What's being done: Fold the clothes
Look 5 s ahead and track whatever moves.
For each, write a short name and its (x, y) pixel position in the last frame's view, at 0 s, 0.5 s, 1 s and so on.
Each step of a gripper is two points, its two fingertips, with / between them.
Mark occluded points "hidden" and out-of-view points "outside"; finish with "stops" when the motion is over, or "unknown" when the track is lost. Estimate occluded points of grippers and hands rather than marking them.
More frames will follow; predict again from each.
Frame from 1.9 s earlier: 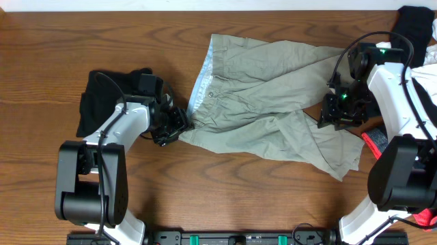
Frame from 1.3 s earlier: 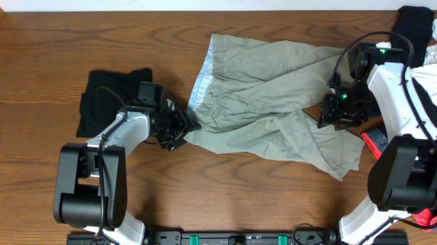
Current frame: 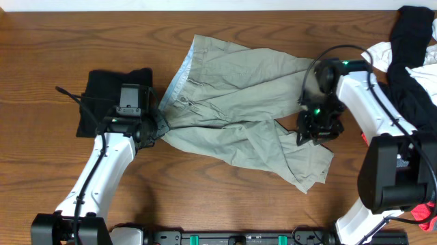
khaki green shorts: (249, 108) (249, 108) (250, 108) (255, 107) (254, 106) (254, 106) (253, 106) (250, 105) (250, 115) (251, 115) (246, 123)
robot's left gripper: (159, 127)/(160, 126) (159, 126)/(159, 126) (159, 126)/(159, 126) (158, 126)/(159, 126) (158, 126)/(159, 126) (158, 127)/(159, 126) (158, 127)/(159, 126) (158, 127)/(159, 127) (160, 152)/(161, 152) (159, 153)/(159, 153) (145, 133)/(146, 132)
robot's right gripper: (298, 145)/(312, 144) (273, 168)/(286, 162) (288, 162)/(288, 162) (322, 86)/(340, 84) (318, 122)/(336, 122) (300, 154)/(319, 156) (300, 158)/(315, 161) (296, 159)/(296, 159) (330, 160)/(330, 160) (335, 160)/(335, 160) (354, 137)/(354, 137)

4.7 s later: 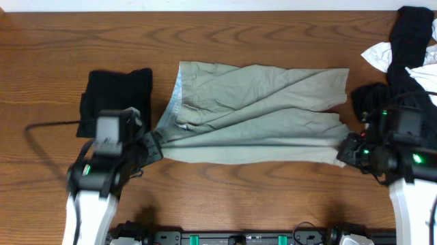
khaki green shorts: (251, 114) (244, 127) (236, 140) (235, 143) (234, 143) (231, 144) (226, 145) (223, 147) (223, 144) stops
robot's left gripper: (155, 143)/(155, 143) (145, 134)/(146, 133) (135, 128)/(136, 128) (141, 124)/(142, 124) (142, 132)/(149, 129) (137, 115)/(155, 108) (137, 80)/(147, 77) (178, 96)/(181, 96) (184, 96)/(186, 95) (186, 71)/(188, 70) (188, 75)/(190, 74)
robot's right gripper: (343, 149)/(343, 149) (356, 140)/(356, 140) (363, 153)/(363, 153) (345, 136)/(350, 138) (299, 117)/(299, 117) (298, 117)/(298, 117) (300, 117)/(300, 117) (301, 117)/(301, 117) (302, 119)/(303, 119) (319, 122)/(327, 124) (311, 125)/(317, 127)

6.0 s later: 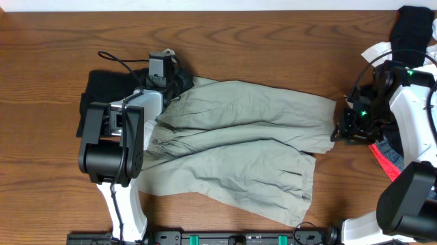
khaki green shorts: (229, 145) (229, 146) (229, 146) (233, 142) (247, 126) (256, 116) (258, 115) (259, 115) (258, 114) (251, 112) (242, 110)
robot's left gripper: (190, 78)/(192, 77) (194, 85)/(196, 84) (187, 92)/(192, 92) (193, 103)/(198, 103) (197, 74)/(201, 74) (195, 62)/(200, 62) (183, 90)/(190, 89) (189, 102)/(196, 102) (196, 95)/(196, 95) (175, 81)/(175, 81) (167, 79)/(168, 79)
robot's right gripper: (332, 139)/(344, 142) (327, 110)/(327, 110) (300, 119)/(300, 119) (297, 109)/(297, 109) (304, 80)/(305, 80) (326, 70)/(341, 74) (323, 70)/(353, 76) (320, 76)/(350, 81) (320, 76)/(348, 81) (320, 76)/(348, 81) (318, 94)/(347, 100)

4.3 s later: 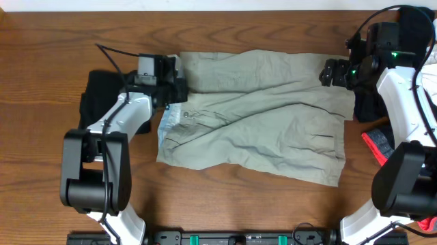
khaki green shorts: (257, 114) (242, 110) (242, 110) (242, 109) (241, 109) (243, 109) (246, 111) (247, 111) stops
robot's left gripper: (186, 88)/(187, 88) (167, 79)/(168, 79) (167, 79)/(167, 79) (166, 79)/(167, 79) (162, 77)/(163, 77) (158, 74)/(159, 74) (160, 75)/(160, 75) (159, 75)/(163, 75) (152, 73)/(168, 71) (166, 114)/(184, 113) (155, 129)/(174, 127)
robot's right gripper: (320, 76)/(348, 81) (320, 79)/(348, 84) (311, 115)/(337, 121) (303, 126)/(318, 128) (312, 132)/(312, 132) (323, 132)/(323, 132) (326, 135)/(326, 135) (328, 137)/(328, 137) (329, 137)/(329, 137) (322, 135)/(334, 138) (333, 128)/(349, 132)

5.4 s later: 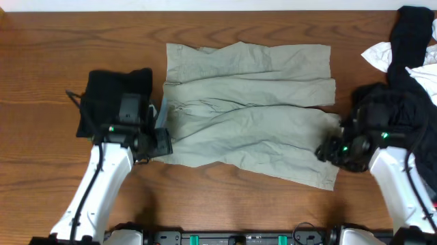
robot's left gripper: (151, 147)/(171, 143) (153, 154)/(174, 150) (152, 153)/(174, 148) (167, 153)/(168, 153) (165, 157)/(166, 157) (163, 152)/(164, 152) (163, 152)/(163, 152) (163, 152)/(164, 152) (162, 152)/(162, 152) (157, 152)/(158, 152) (155, 162)/(155, 162)
robot's right gripper: (316, 152)/(333, 159) (304, 165)/(323, 173) (310, 167)/(316, 169) (313, 167)/(313, 167) (312, 163)/(312, 163) (310, 168)/(317, 171) (316, 178)/(330, 186) (324, 180)/(324, 180) (323, 166)/(323, 166) (331, 157)/(331, 157) (340, 153)/(340, 153)

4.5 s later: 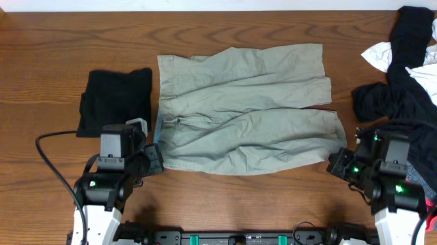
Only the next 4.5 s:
khaki green shorts: (246, 113) (246, 119) (246, 111) (247, 109) (249, 109) (250, 108) stops
robot's left gripper: (157, 152)/(158, 152) (155, 162)/(155, 162) (152, 107)/(153, 107) (164, 105)/(164, 105) (167, 141)/(180, 135) (166, 144)/(179, 136) (185, 135)/(186, 135) (172, 112)/(172, 111) (158, 127)/(171, 121) (175, 145)/(188, 136)
robot's right gripper: (331, 157)/(331, 157) (340, 153)/(340, 153) (343, 118)/(343, 118) (338, 100)/(338, 100) (337, 102)/(337, 102) (337, 104)/(337, 104) (337, 104)/(337, 104) (337, 101)/(337, 101) (340, 91)/(340, 91) (340, 94)/(340, 94)

